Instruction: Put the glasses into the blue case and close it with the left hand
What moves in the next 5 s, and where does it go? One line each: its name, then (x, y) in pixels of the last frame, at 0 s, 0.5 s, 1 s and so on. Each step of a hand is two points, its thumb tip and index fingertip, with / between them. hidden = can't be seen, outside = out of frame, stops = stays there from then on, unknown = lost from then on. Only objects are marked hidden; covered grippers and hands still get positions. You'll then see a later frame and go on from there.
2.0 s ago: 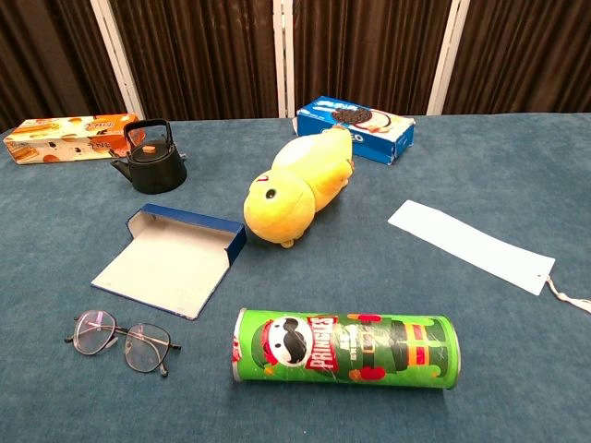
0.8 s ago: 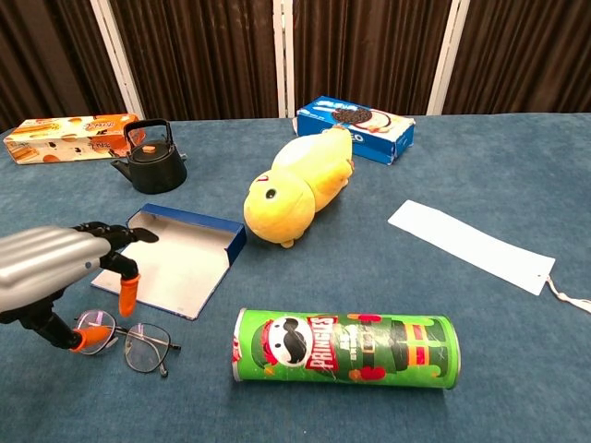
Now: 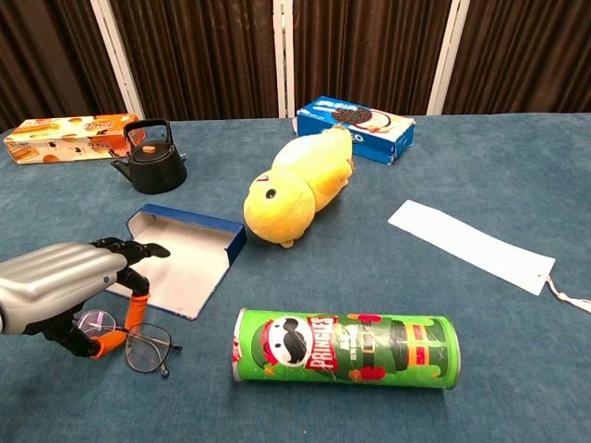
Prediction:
thin-rimmed glasses: (124, 342) (132, 310) (158, 250) (176, 237) (177, 239) (178, 244) (180, 245) (184, 239) stops
left robot hand: (124, 335)/(130, 330) (123, 306)/(127, 301) (149, 247)/(153, 242) (170, 233)/(173, 227) (170, 235)/(180, 217) (170, 248)/(204, 180) (180, 251)/(220, 168) (188, 244)/(230, 165) (186, 232)/(231, 155) (148, 237)/(198, 151) (121, 270)/(168, 209)

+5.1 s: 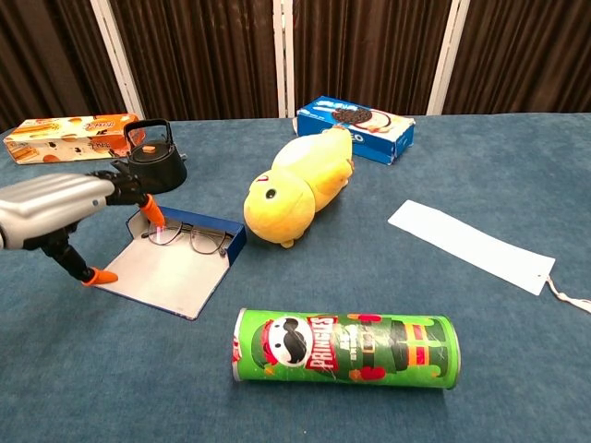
thin-rimmed glasses: (186, 235) (186, 235) (186, 235) (188, 234) (194, 227) (191, 231) (168, 255) (134, 279) (136, 281) hidden hidden
blue glasses case: (172, 259) (172, 259) (172, 259) (175, 255) (186, 239) (185, 238) (161, 256) (130, 278) (137, 282) stops
left robot hand: (116, 278)/(163, 224) (132, 305)/(175, 251) (137, 305)/(179, 254) (140, 298)/(179, 257) (149, 267)/(181, 247) (155, 256)/(178, 244) (123, 262)/(132, 260) (97, 268)/(107, 266) (125, 271)/(154, 233) (120, 280)/(182, 192) (90, 284)/(169, 194)

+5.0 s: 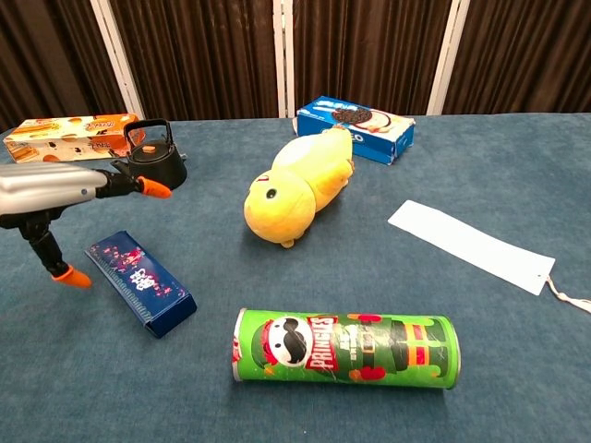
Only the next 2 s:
blue glasses case: (141, 283) (139, 285) (130, 291) stops
left robot hand: (90, 284)/(169, 194) (110, 310)/(182, 239) (112, 308)/(154, 268) (94, 289)/(159, 219) (16, 202)/(66, 87)

